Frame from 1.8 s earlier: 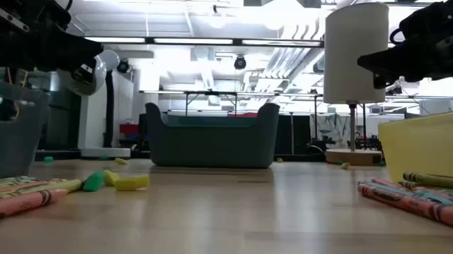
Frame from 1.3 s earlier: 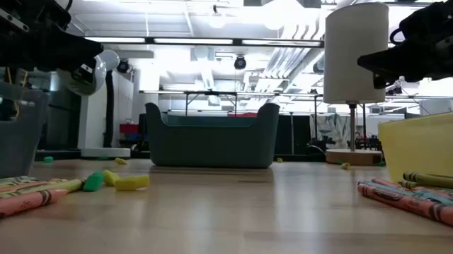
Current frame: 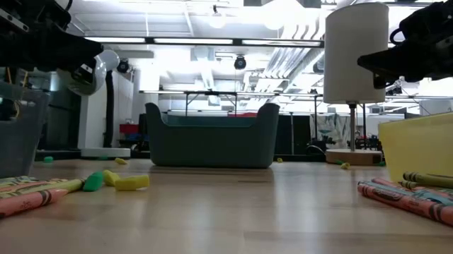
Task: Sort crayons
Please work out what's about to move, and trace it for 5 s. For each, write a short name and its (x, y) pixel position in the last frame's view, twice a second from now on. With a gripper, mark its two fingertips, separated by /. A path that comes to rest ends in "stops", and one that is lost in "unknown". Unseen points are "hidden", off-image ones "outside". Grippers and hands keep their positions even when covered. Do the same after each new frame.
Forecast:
robot's left gripper: (100, 46)/(100, 46) (100, 46)/(100, 46) (100, 46)/(100, 46) (100, 46)/(100, 46) (100, 46)/(100, 46) (102, 41)/(102, 41) outside outside outside outside outside
robot's right gripper: (358, 63)/(358, 63) (358, 63)/(358, 63) (358, 63)/(358, 63) (358, 63)/(358, 63) (358, 63)/(358, 63) (358, 62)/(358, 62) (360, 10)/(360, 10) outside outside outside outside

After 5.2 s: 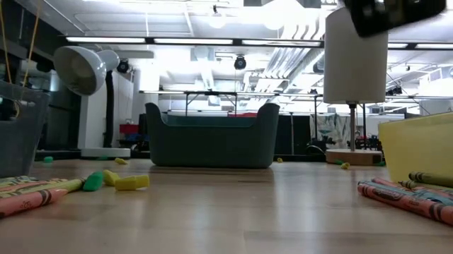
red crayon: (408, 202) (408, 202) (410, 202) (408, 203) (405, 203) (397, 203) hidden (274, 48) (247, 100) hidden hidden
robot's right gripper: outside/(365, 31) (359, 155)/(380, 160) (367, 186)/(394, 186) (383, 187)/(413, 187) (381, 203)/(412, 203) (376, 199)/(379, 199) outside (266, 50)/(266, 50) (241, 108)/(241, 108) (228, 124)/(232, 125) (235, 75)/(247, 82)

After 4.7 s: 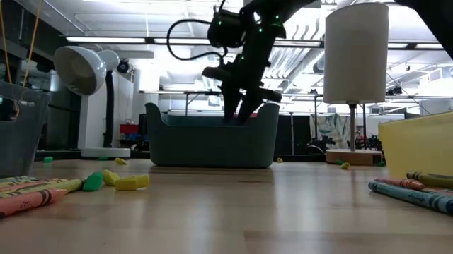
red crayon: (28, 202) (28, 202) (28, 202) (28, 202) (28, 202) (28, 202) (28, 202) (28, 202) (28, 202) (35, 202) (42, 200)
green foam piece: (93, 181) (93, 181) (93, 181) (93, 181) (93, 181) (93, 181) (93, 181) (93, 181) (93, 181) (96, 181) (110, 182)
robot's left gripper: outside outside outside outside outside/(10, 116) outside outside outside/(21, 154) outside outside outside
robot's right gripper: (226, 121)/(237, 124) (263, 31)/(273, 40) outside outside outside stops

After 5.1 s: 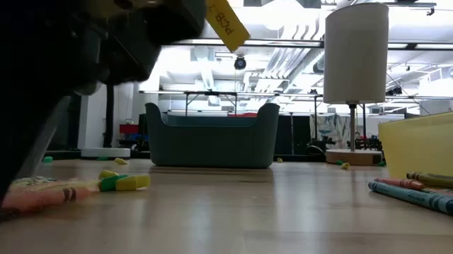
red crayon: (44, 199) hidden hidden hidden (203, 99) hidden hidden hidden hidden hidden hidden
robot's left gripper: outside outside outside outside (210, 74)/(210, 74) (198, 148)/(198, 148) (200, 125)/(207, 122) (179, 4)/outside outside outside outside
robot's right gripper: outside outside outside outside outside outside outside (297, 2)/(307, 16) (304, 72)/(336, 86) (340, 131)/(385, 132) (345, 163)/(384, 157)

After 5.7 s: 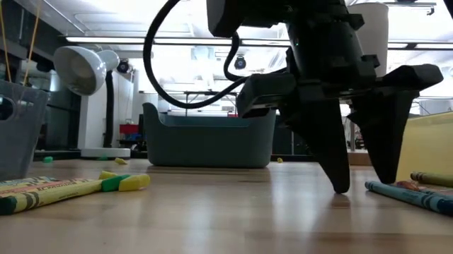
blue crayon: (412, 197) (402, 198) (260, 24) hidden hidden hidden hidden hidden hidden hidden hidden
red-orange crayon: (401, 186) (386, 186) (380, 187) stops
robot's right gripper: (349, 190)/(388, 182) (335, 184)/(338, 183) (245, 14)/(245, 14) outside outside outside outside/(432, 8) (272, 35)/(305, 52) (348, 143)/(390, 131) (333, 187)/(375, 175) (345, 158)/(381, 149)

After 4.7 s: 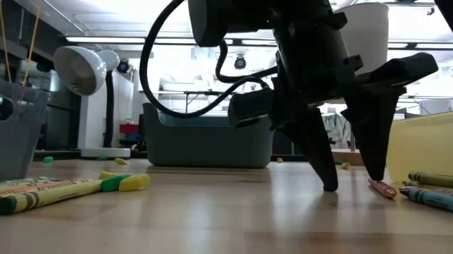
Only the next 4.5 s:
red-orange crayon: (382, 188) (378, 187) (375, 187) (358, 184) (335, 181) hidden hidden (211, 13) (222, 5) (227, 67)
robot's right gripper: (338, 186)/(376, 176) (340, 178)/(379, 171) (353, 188)/(394, 180) (357, 201)/(367, 200) (291, 59)/(292, 59) (258, 28)/(258, 28) (207, 41)/(207, 41) (204, 18)/(204, 18) outside (222, 85)/(223, 86)

